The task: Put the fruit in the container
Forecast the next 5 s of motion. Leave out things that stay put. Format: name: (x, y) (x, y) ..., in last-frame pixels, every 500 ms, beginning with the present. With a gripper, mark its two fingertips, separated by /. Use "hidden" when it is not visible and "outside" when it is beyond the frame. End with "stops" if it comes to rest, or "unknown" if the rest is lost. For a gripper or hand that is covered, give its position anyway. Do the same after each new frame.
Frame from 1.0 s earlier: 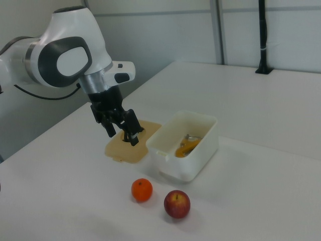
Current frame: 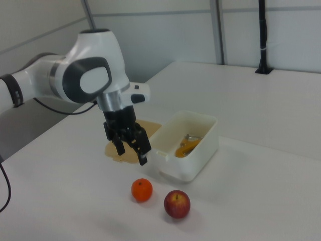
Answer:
red apple: (177, 204) (177, 204) (177, 204) (179, 205) (181, 172) (183, 145) (184, 149) (185, 153) (185, 156) stops
orange: (142, 190) (142, 190) (142, 190) (142, 190) (142, 190) (142, 190) (142, 190) (142, 190) (143, 183) (146, 164) (149, 145)
gripper: (144, 163)/(123, 154) (165, 188)/(145, 178) (183, 206)/(163, 196) (186, 210)/(169, 201) (192, 182)/(174, 174) (184, 132)/(166, 127) (183, 128)/(164, 121) (152, 154)/(134, 149) (143, 188)/(125, 183) (148, 193)/(130, 188) (154, 166)/(139, 161)

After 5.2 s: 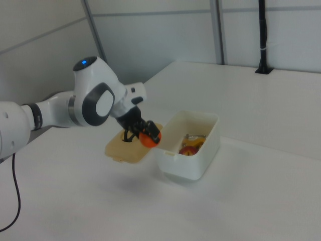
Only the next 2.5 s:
orange: (150, 137) (157, 143) (163, 149) (170, 155) stops
gripper: (157, 142)/(142, 138) (169, 130)/(153, 126) (172, 132)/(153, 127) (148, 148)/(130, 142) (133, 153)/(116, 145) (136, 156)/(118, 146)

